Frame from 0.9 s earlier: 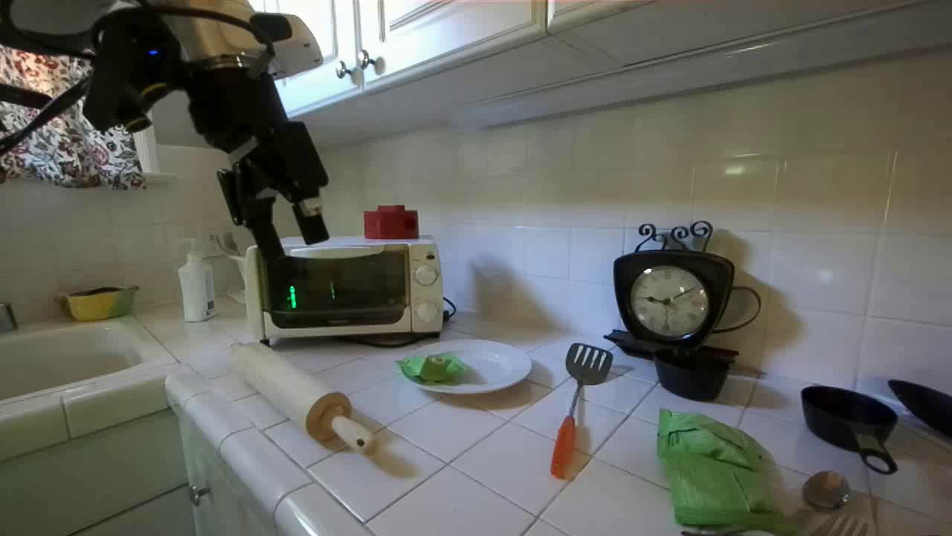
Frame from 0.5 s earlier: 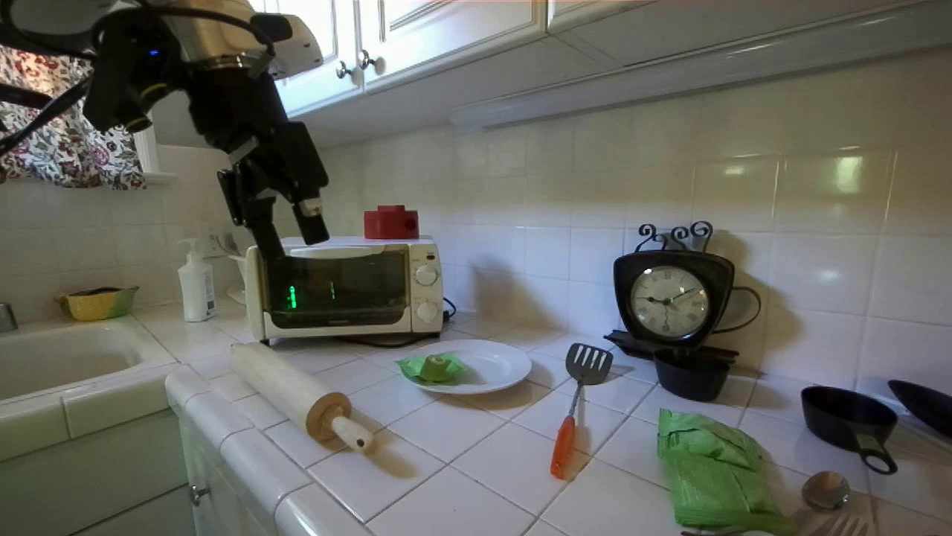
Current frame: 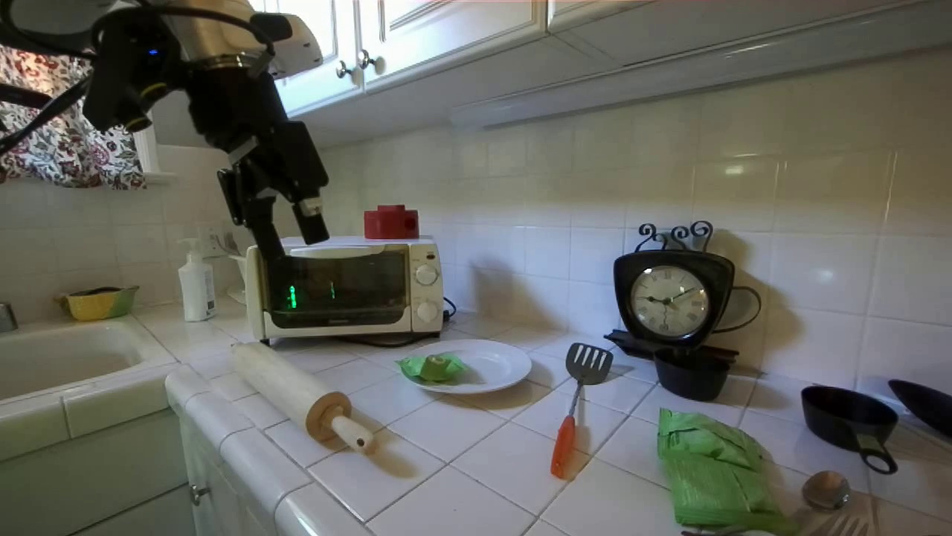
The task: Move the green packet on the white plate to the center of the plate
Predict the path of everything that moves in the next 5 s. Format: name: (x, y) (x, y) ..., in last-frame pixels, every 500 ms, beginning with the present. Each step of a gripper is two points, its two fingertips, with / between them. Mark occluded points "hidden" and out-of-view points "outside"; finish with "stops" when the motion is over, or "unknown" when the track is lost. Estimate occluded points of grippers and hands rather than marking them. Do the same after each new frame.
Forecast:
small green packet: (431, 368) (431, 368) (431, 368) (431, 368) (431, 368) (431, 368) (431, 368) (431, 368) (439, 341) (453, 319) (473, 320)
gripper: (320, 240)/(280, 257) (329, 241)/(293, 256) (384, 275)/(365, 276) (433, 304)/(415, 299) (446, 336)/(427, 327) (444, 353)/(432, 345) (434, 358)/(429, 354) (435, 361)/(429, 357) (430, 351)/(430, 351) (456, 302)/(456, 302) (475, 309)/(475, 309)

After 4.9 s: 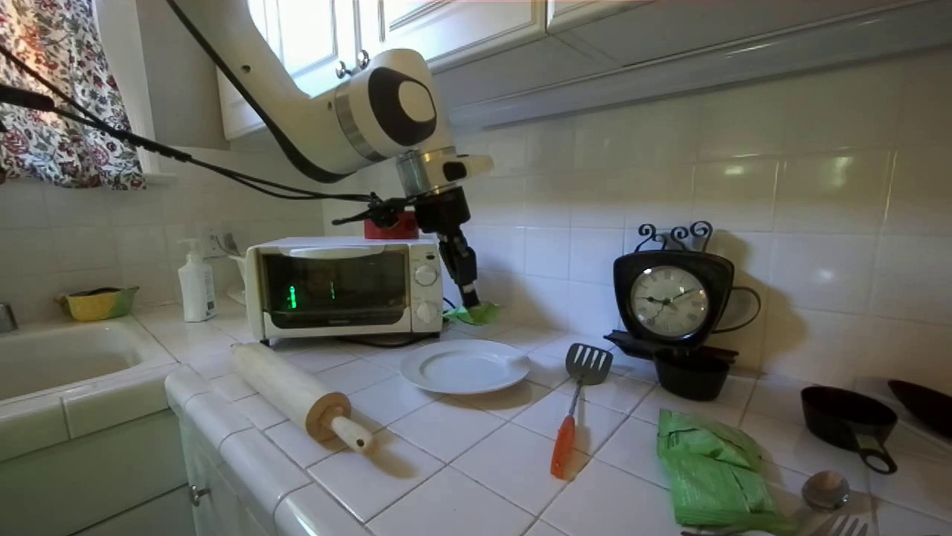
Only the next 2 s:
small green packet: (472, 314) (477, 336) (469, 356) (464, 365) (463, 365)
gripper: (473, 305)/(472, 304) (475, 326)/(475, 326) (469, 349)/(469, 349) (466, 356)/(461, 350) (457, 275)/(441, 271)

